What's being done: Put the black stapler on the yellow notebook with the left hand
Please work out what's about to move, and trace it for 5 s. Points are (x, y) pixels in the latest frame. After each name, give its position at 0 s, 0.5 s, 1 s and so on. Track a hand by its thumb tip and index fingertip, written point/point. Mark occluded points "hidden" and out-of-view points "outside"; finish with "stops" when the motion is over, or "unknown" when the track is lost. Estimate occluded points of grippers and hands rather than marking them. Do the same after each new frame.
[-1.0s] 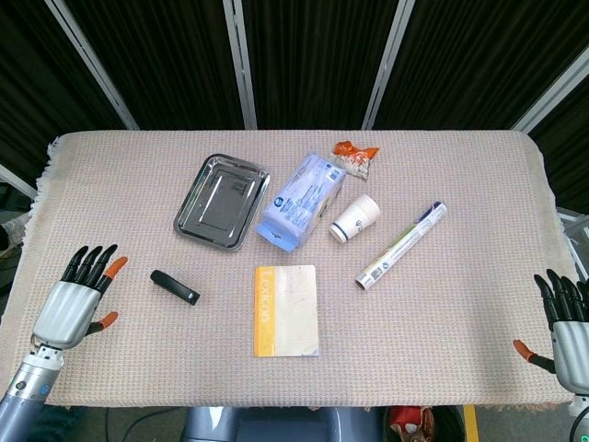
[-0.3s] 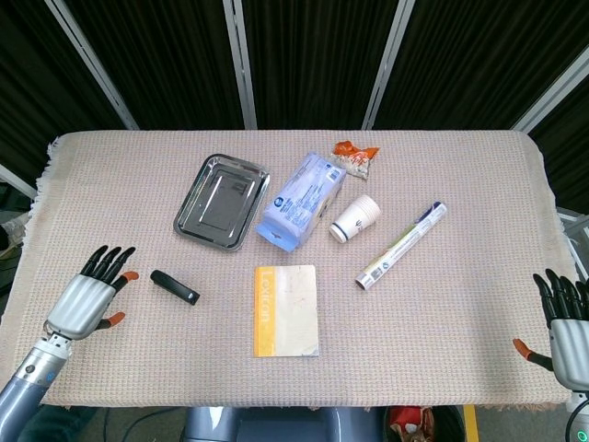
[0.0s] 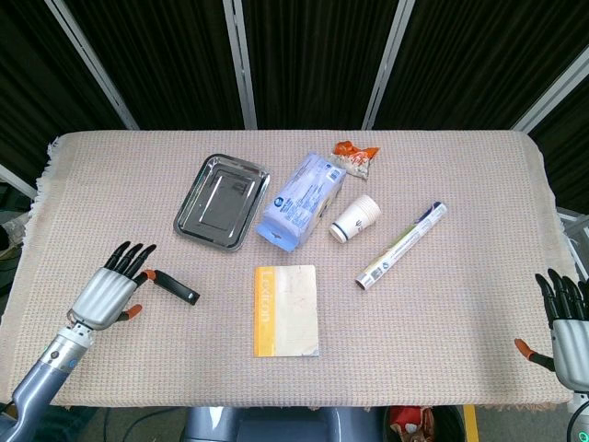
black stapler: (175, 287) (175, 287) (175, 287) (177, 287) (181, 284) (213, 278) (275, 274) (283, 286) (278, 290) (291, 308) (294, 312)
left robot hand: (140, 307)/(154, 275) (165, 309)/(180, 279) (168, 307)/(183, 279) (176, 297)/(189, 278) (181, 293)/(193, 276) (213, 289)/(227, 272) (272, 285)/(291, 268) (280, 296)/(300, 282) (275, 300)/(294, 286) (280, 312)/(304, 296) (270, 311)/(300, 287)
right robot hand: (516, 340)/(537, 274) (526, 340)/(550, 274) (528, 339)/(553, 274) (528, 338)/(552, 273) (528, 338)/(552, 273) (531, 339)/(557, 273) (537, 338)/(568, 272) (551, 338)/(585, 273) (540, 338)/(569, 273) stops

